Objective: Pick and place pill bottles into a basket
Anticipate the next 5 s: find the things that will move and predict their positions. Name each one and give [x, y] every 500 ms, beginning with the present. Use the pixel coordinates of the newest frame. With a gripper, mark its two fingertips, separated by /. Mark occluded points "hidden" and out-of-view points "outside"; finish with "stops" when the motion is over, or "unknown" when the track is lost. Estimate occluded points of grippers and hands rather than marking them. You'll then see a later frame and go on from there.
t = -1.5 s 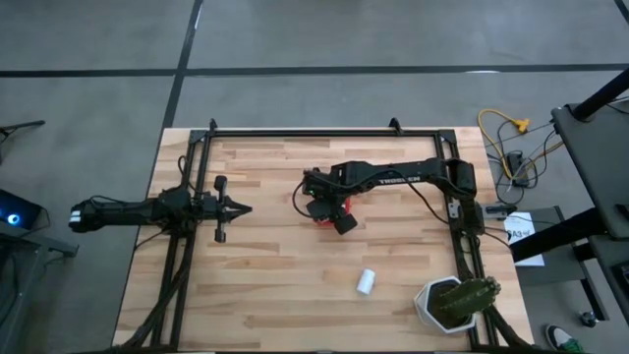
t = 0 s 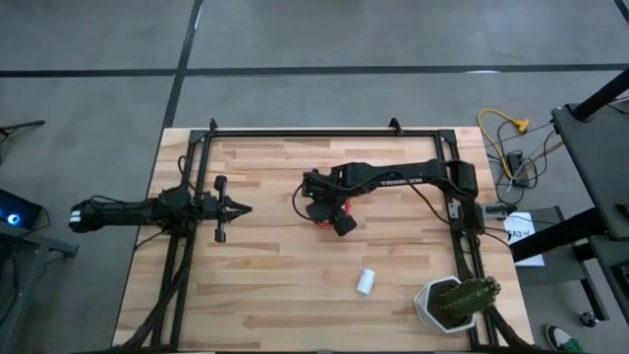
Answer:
robot's right gripper: [323, 219]/[318, 211] [337, 249]/[332, 241] [353, 273]/[347, 265] [363, 272]/[358, 265] [361, 265]/[355, 257] [373, 261]/[367, 254] [380, 263]/[373, 257] [374, 269]/[368, 264] [373, 269]/[366, 264] stops

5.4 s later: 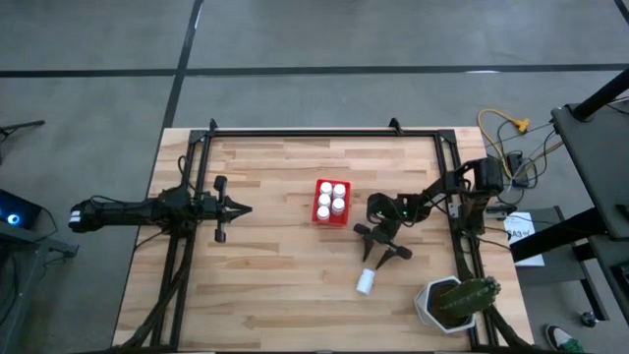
white pill bottle: [366, 281] [366, 281] [366, 281] [366, 281] [366, 282] [367, 283] [361, 284] [357, 284] [363, 287] [371, 291] [375, 294]
robot's right gripper: [374, 269]/[363, 263] [376, 273]/[365, 267] [373, 274]/[362, 267] [373, 275]/[363, 268] [373, 275]/[363, 269] [371, 275]/[365, 271] [370, 273]/[368, 272] [366, 271]/[362, 267] [372, 276]/[361, 269] [381, 285]/[369, 278] [385, 293]/[372, 286]

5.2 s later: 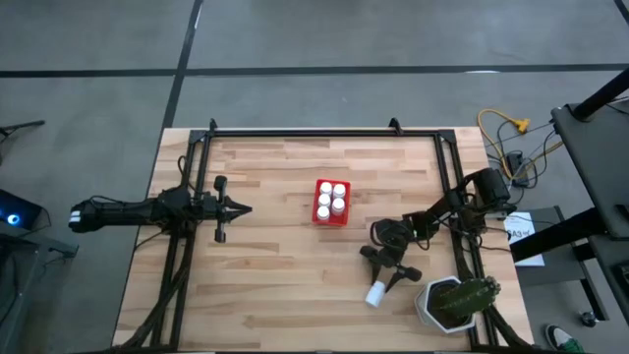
white pill bottle: [375, 294] [374, 294] [371, 293] [364, 280] [361, 253] hidden hidden hidden hidden hidden hidden
robot's right gripper: [385, 293]/[373, 286] [381, 292]/[373, 287] [378, 291]/[370, 286] [371, 281]/[364, 274] [372, 252]/[366, 245] [369, 230]/[363, 224] [360, 221]/[352, 217] [359, 217]/[350, 214] [354, 212]/[345, 210] [345, 213]/[336, 211] [345, 212]/[336, 210]

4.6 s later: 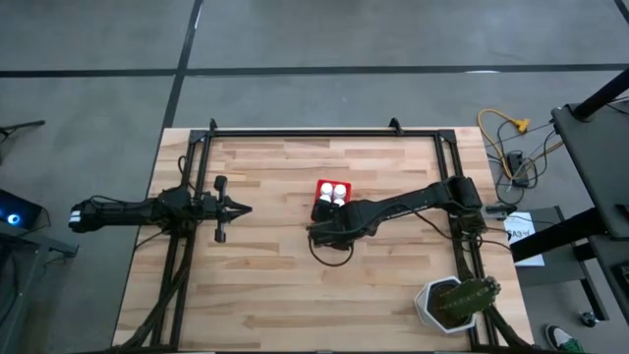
robot's right gripper: [345, 213]/[336, 210] [345, 212]/[337, 209] [349, 213]/[341, 210] [348, 211]/[339, 208] [348, 211]/[339, 208] [349, 215]/[340, 211] [350, 213]/[338, 206] [332, 241]/[323, 229] [344, 235]/[338, 220] [384, 212]/[381, 195] [412, 204]/[409, 187]

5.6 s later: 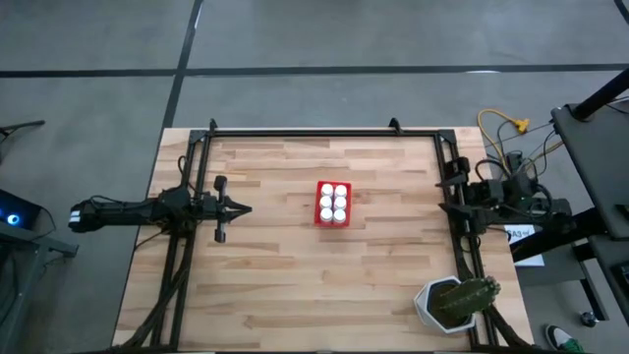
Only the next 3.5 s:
robot's right gripper: [438, 202]/[435, 186] [424, 210]/[421, 194] [409, 210]/[408, 209] [397, 208]/[397, 208] stops

